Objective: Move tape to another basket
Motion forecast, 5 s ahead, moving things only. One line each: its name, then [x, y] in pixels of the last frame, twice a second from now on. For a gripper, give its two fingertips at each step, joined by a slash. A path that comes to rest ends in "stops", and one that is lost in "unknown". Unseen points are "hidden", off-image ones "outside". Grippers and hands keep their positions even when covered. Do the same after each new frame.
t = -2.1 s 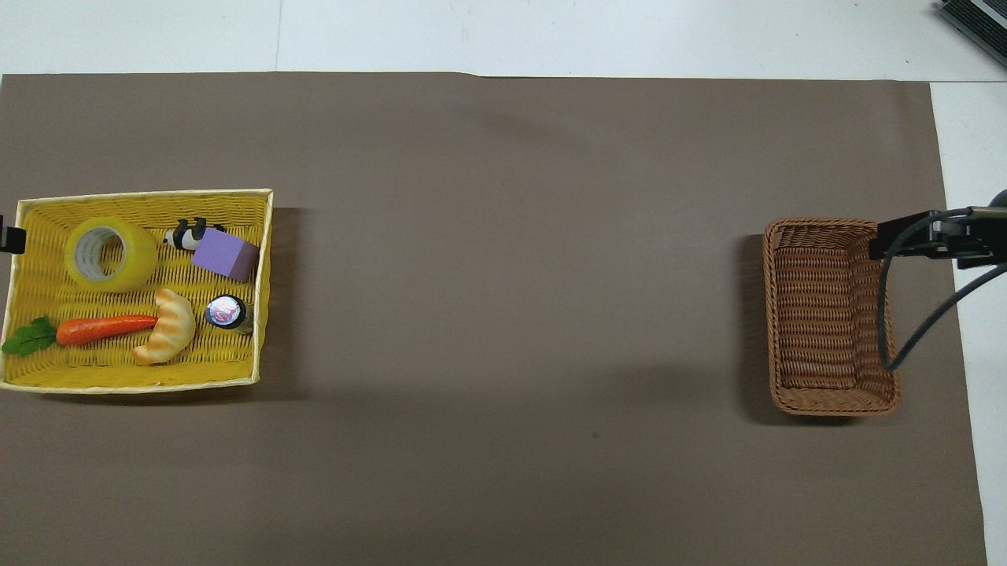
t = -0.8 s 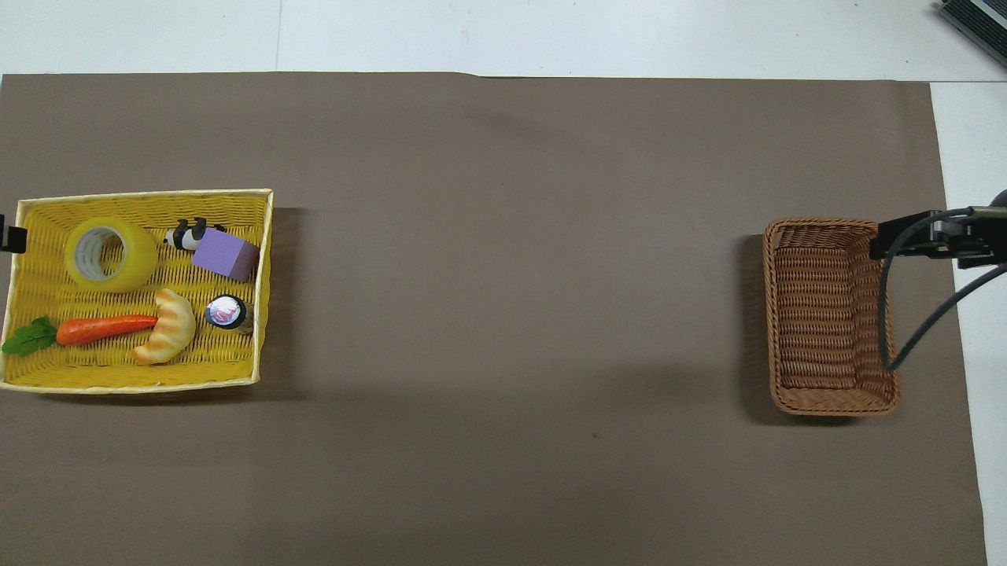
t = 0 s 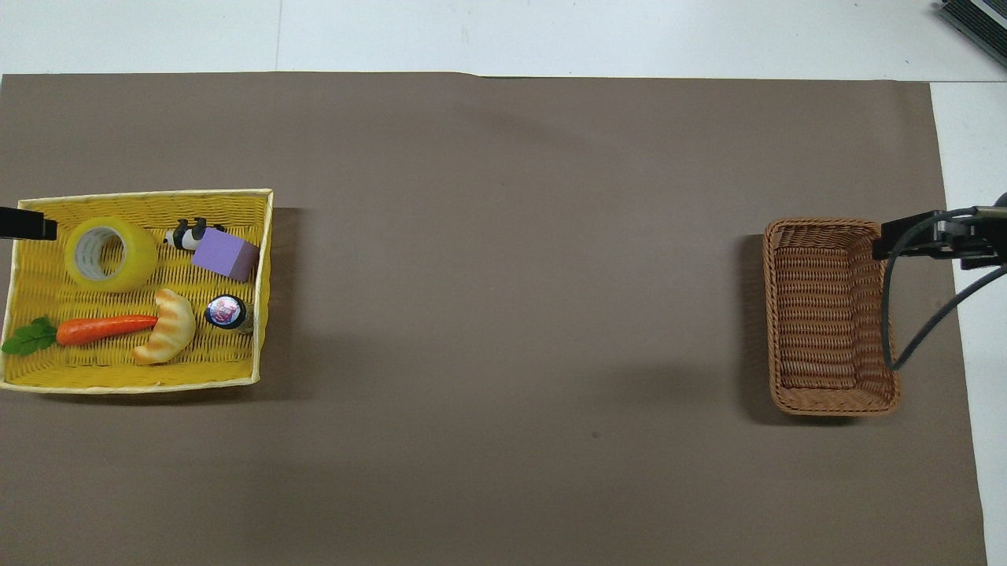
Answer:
yellow tape roll: [110, 255] [110, 255] [110, 255] [110, 255] [112, 250] [118, 237] [194, 218] [314, 215] [394, 237] [448, 272] [465, 282]
robot's left gripper: [45, 228]/outside [65, 234]/outside [91, 233]/[29, 228] [101, 237]/[41, 232] [88, 248]/[74, 247] [87, 231]/[73, 229] [165, 213]/[150, 214] [298, 215]/[284, 217] [370, 240]/[357, 242] [426, 274]/[413, 276] [446, 283]/[432, 285]
robot's right gripper: [964, 258]/[880, 249] [949, 266]/[865, 260] [911, 283]/[833, 275] [881, 298]/[809, 293] [819, 318]/[756, 313] [796, 325]/[737, 319] [739, 338]/[687, 331] [649, 347]/[609, 343] [545, 334]/[504, 326] [514, 325]/[473, 312] [521, 310]/[481, 294]

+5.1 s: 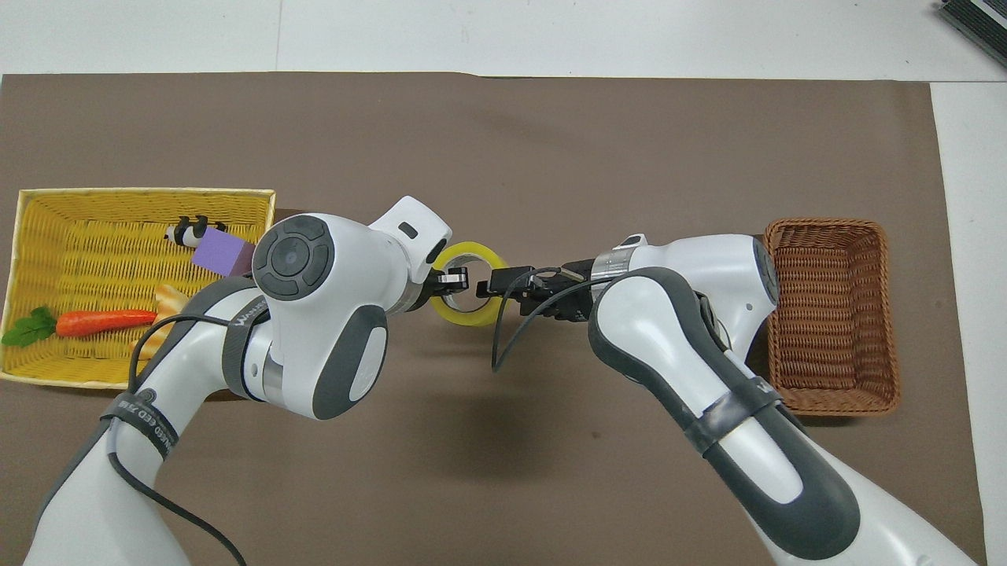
yellow tape roll: [467, 283] [476, 290] [479, 292] [482, 291] [534, 272] [645, 250] [762, 252] [814, 282] [833, 322] [846, 323] [856, 321]
robot's left gripper: [447, 284]/[434, 286] [456, 292]/[442, 294] [463, 288]/[440, 291] [470, 269]/[411, 279] [338, 209]/[272, 214] [155, 189]/[72, 174] [88, 204]/outside [93, 208]/[6, 192] [90, 211]/[3, 198] [84, 211]/outside [84, 213]/outside
robot's right gripper: [521, 308]/[481, 291] [501, 304]/[482, 294] [493, 302]/[491, 301] [495, 301]/[495, 301] [528, 282]/[528, 282] [656, 258]/[656, 258] [782, 251]/[782, 251] [852, 291]/[852, 291] [859, 328]/[858, 328] [895, 309]/[846, 309] [923, 273]/[851, 276]

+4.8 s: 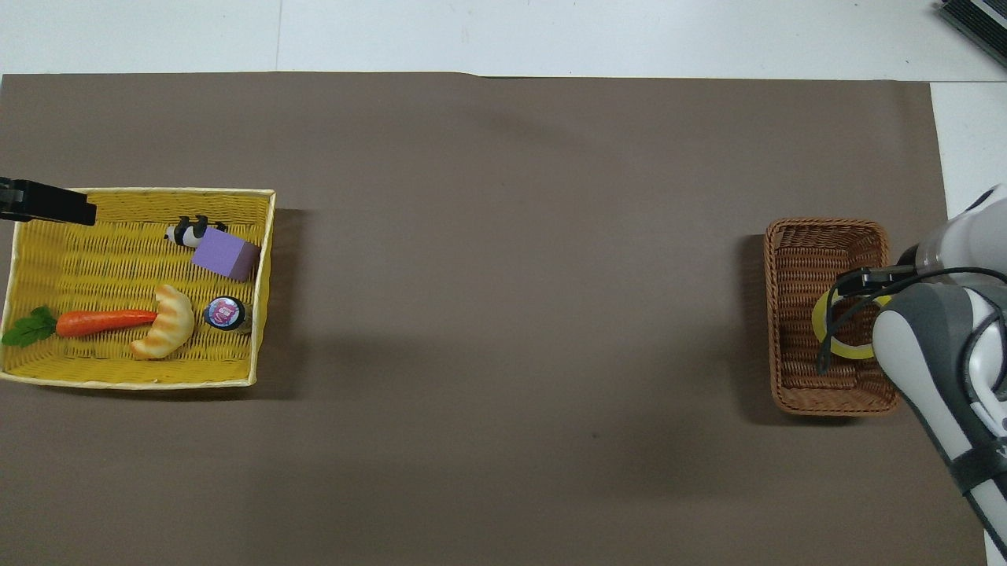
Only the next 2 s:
robot's right gripper: [919, 288]/[849, 290] [906, 257]/[830, 258] [897, 240]/[820, 237] [948, 260]/[862, 256] [960, 267]/[871, 264]

